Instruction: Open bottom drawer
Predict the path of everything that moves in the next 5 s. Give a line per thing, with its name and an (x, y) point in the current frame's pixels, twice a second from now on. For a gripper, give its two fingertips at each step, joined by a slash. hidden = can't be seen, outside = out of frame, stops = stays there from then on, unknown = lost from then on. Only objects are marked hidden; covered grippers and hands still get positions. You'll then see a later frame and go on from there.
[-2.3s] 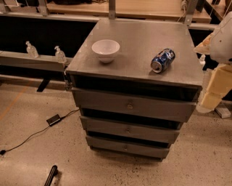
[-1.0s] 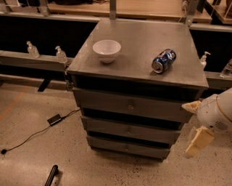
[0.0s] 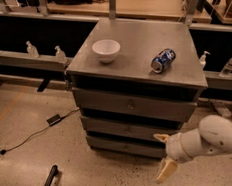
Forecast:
robot gripper with yellow fingers: (154, 136)/(158, 181) (151, 147)/(153, 185) (149, 155)/(150, 185) (145, 156)/(148, 185) (141, 152)/(145, 185) (138, 149)/(141, 183) (137, 149)/(140, 182) (138, 150)/(140, 182) (140, 149)/(140, 180) (142, 147)/(140, 177) (142, 145)/(141, 175)

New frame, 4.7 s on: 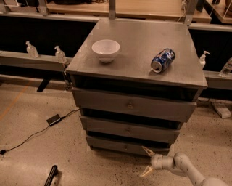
robot gripper with yellow fingers: (142, 146)/(140, 176) (142, 145)/(141, 175) (141, 143)/(141, 174) (140, 142)/(140, 172) (138, 140)/(138, 170) (139, 139)/(138, 167) (140, 138)/(138, 165) (139, 138)/(137, 167) stops

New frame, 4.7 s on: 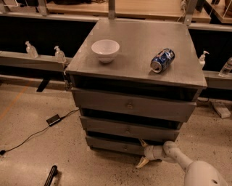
robot gripper with yellow fingers: (139, 138)/(136, 167) (139, 138)/(136, 167) (138, 138)/(136, 165) (136, 142)/(135, 162) (136, 143)/(134, 161) (136, 144)/(134, 163) (136, 146)/(134, 160) (136, 149)/(135, 157) (136, 150)/(135, 159) (137, 149)/(137, 170) (141, 149)/(142, 182)

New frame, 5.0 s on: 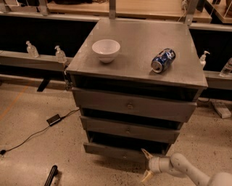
robot gripper with yellow fingers: (141, 149)/(142, 182) (142, 157)/(144, 184) (143, 165)/(146, 185) (143, 160)/(146, 185) (144, 155)/(146, 185) (143, 153)/(145, 185) (143, 152)/(145, 183) (143, 150)/(145, 181) (144, 149)/(147, 181) (142, 148)/(146, 180) (141, 146)/(145, 177)

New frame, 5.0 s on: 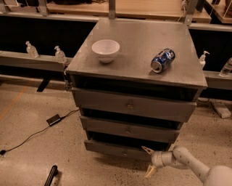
robot gripper with yellow fingers: (141, 146)/(145, 177) (140, 144)/(143, 174) (140, 145)/(140, 168) (139, 147)/(139, 163) (139, 149)/(139, 161) (140, 152)/(140, 159) (139, 153)/(140, 160) (139, 153)/(139, 163) (139, 153)/(140, 166) (144, 154)/(145, 176) (150, 155)/(151, 185)

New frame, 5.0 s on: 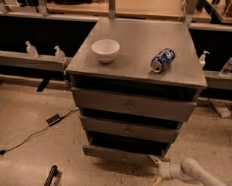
robot gripper with yellow fingers: (150, 155)/(151, 185) (148, 161)/(149, 181) (146, 166)/(147, 175) (145, 167)/(145, 170) (143, 162)/(143, 164) (141, 156)/(141, 158) (139, 152)/(139, 154) (139, 149)/(139, 151) stops

